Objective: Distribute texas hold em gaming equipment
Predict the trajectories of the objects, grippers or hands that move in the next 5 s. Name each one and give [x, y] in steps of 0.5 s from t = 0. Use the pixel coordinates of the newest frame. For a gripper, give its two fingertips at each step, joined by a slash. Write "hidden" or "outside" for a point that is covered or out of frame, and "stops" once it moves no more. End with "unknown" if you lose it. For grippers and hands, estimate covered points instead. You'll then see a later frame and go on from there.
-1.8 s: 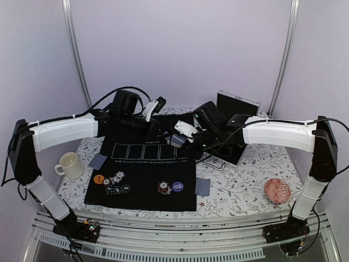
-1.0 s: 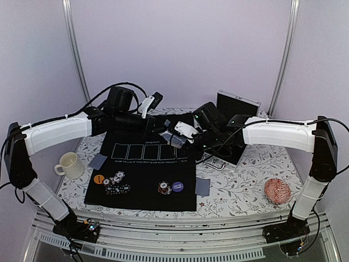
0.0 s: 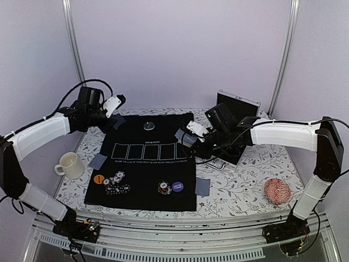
deck of blue-backed cards: [186, 138] [186, 137] [187, 137] [187, 136] [187, 136] [187, 136] [187, 137] [188, 137] [183, 136] [180, 138] [177, 140]
blue-backed playing card: [117, 121] hidden hidden hidden hidden hidden [98, 159] [103, 166] stops
blue-backed playing card: [186, 137] [186, 136] [187, 136] [187, 135] [187, 135] [187, 135] [187, 135] [188, 136] [183, 135] [179, 137] [175, 139]
left gripper: [117, 121]/[116, 123] [114, 134]/[113, 136] [112, 147]/[110, 149] [109, 158]/[107, 159] [104, 157]/[102, 159] [98, 157]/[97, 159] [94, 156]/[93, 159] [91, 150]/[87, 158] [141, 127]/[139, 138] [167, 126]/[166, 134] [170, 129]/[169, 134]
right gripper: [189, 136]/[188, 145] [189, 136]/[188, 144] [190, 135]/[189, 144] [190, 135]/[189, 144] [190, 135]/[189, 144] [190, 135]/[189, 144] [190, 135]/[189, 144] [191, 136]/[190, 145] [187, 134]/[186, 143] [183, 135]/[182, 144] [180, 137]/[178, 146]

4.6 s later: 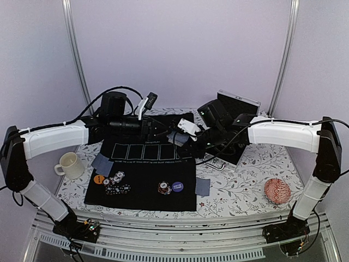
deck of blue-backed cards: [179, 138] [177, 141] [177, 141] [177, 141] [178, 140] [189, 134] [199, 129] [206, 127] [212, 126] stops
blue-backed playing card: [179, 138] [175, 140] [172, 137] [170, 136] [169, 135] [161, 129] [156, 126] [174, 151] [192, 176] [200, 187] [202, 188]
four of spades card: hidden hidden hidden hidden hidden hidden [199, 128] [206, 127] [212, 125] stops
left gripper: [170, 127]/[168, 134] [171, 129]/[169, 134] [167, 130]/[166, 132] [165, 129]/[164, 131] [163, 128]/[163, 130] [154, 123]/[153, 125] [147, 121]/[147, 123] [169, 144]/[167, 145] [190, 167]/[188, 168] [200, 177]/[197, 178] [192, 173]/[184, 176]
right gripper: [182, 135]/[181, 145] [179, 137]/[178, 147] [179, 138]/[178, 147] [179, 138]/[178, 147] [180, 137]/[179, 146] [191, 132]/[190, 141] [202, 127]/[201, 136] [209, 125]/[207, 134] [215, 124]/[213, 132] stops

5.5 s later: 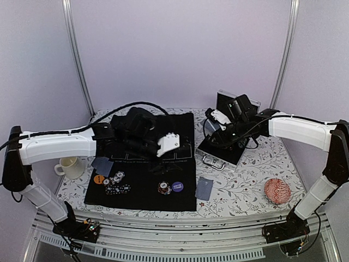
deck of blue-backed cards: [212, 126] [196, 132] [181, 136] [175, 137] [173, 138] [174, 138] [174, 137] [174, 137] [174, 137] [176, 136] [179, 134]
four of spades card: [212, 126] [196, 131] [180, 136] [174, 137] [172, 138] [173, 138] [171, 134] [165, 128] [160, 122] [156, 118] hidden
left gripper: [181, 167]/[165, 172] [170, 143]/[165, 150] [174, 127]/[172, 132] [169, 122]/[168, 127] [168, 122]/[166, 128] [170, 126]/[168, 132] [167, 126]/[166, 130] [161, 121]/[160, 124] [155, 116]/[154, 118] [141, 117]/[141, 120] [117, 130]/[115, 132]
right gripper: [215, 124]/[213, 133] [199, 129]/[197, 138] [183, 133]/[182, 143] [178, 135]/[177, 144] [176, 135]/[175, 145] [177, 135]/[176, 144] [177, 134]/[176, 143] [178, 134]/[177, 143] [178, 134]/[177, 143] [180, 133]/[178, 142] [183, 132]/[182, 141]

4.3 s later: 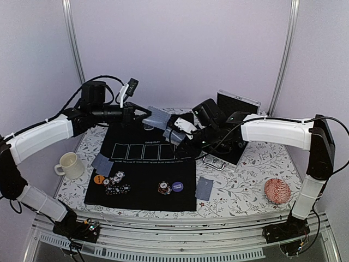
deck of blue-backed cards: [174, 136] [178, 135] [180, 137] [181, 137] [181, 137] [182, 136] [182, 136] [181, 132] [179, 133] stops
four of spades card: [156, 118] hidden hidden hidden [118, 152] stops
ace playing card: [174, 136] [178, 134] [180, 136] [181, 137] [181, 136] [182, 136] [182, 136] [181, 132] [178, 132] [175, 132] [172, 130]
left gripper: [151, 112]/[151, 115] [127, 125]/[125, 127] [118, 146]/[115, 148] [116, 153]/[113, 155] [114, 157]/[112, 158] [114, 157]/[111, 158] [120, 116]/[125, 122] [153, 110]/[156, 117] [173, 121]/[170, 129] [172, 124]/[171, 128] [169, 123]/[168, 126]
right gripper: [178, 134]/[177, 143] [182, 132]/[180, 141] [184, 134]/[182, 143] [185, 135]/[183, 144] [185, 134]/[184, 144] [185, 134]/[184, 144] [185, 134]/[184, 143] [185, 130]/[183, 139] [182, 130]/[181, 140] stops

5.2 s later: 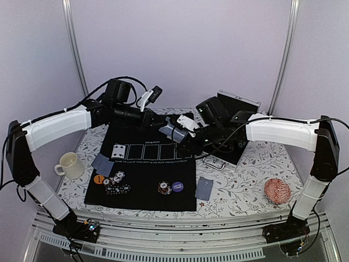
ace playing card: [171, 129] [166, 123] [162, 117] [159, 114] hidden hidden [136, 152] stops
left gripper: [167, 122]/[167, 124] [161, 117]/[161, 119] [155, 111]/[154, 113] [148, 115]/[147, 116] [141, 132]/[139, 134] [133, 150]/[131, 151] [132, 158]/[129, 159] [133, 157]/[127, 159] [136, 152]/[127, 154] [158, 105]/[157, 108] [170, 116]/[168, 121]

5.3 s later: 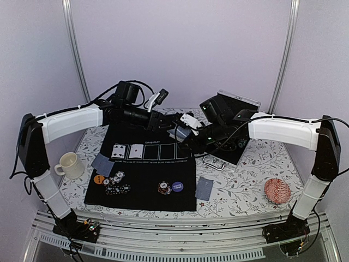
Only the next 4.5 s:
deck of blue-backed cards: [179, 133] [179, 133] [179, 133] [179, 133] [180, 132] [183, 129] [185, 130] stops
blue-backed playing card: [178, 132] [176, 130] [173, 127] [168, 122] [165, 118] [147, 107] [147, 122] hidden [152, 153] [152, 152]
left gripper: [176, 121]/[174, 128] [173, 123]/[172, 127] [170, 122]/[169, 124] [164, 117]/[163, 119] [160, 113]/[159, 115] [141, 102]/[140, 104] [143, 129]/[142, 131] [146, 151]/[144, 152] [149, 160]/[145, 161] [151, 159]/[143, 160]
right gripper: [183, 130]/[181, 139] [183, 130]/[181, 139] [183, 130]/[181, 139] [183, 130]/[181, 139] [183, 129]/[182, 139] [187, 127]/[185, 136] [189, 128]/[188, 137] stops

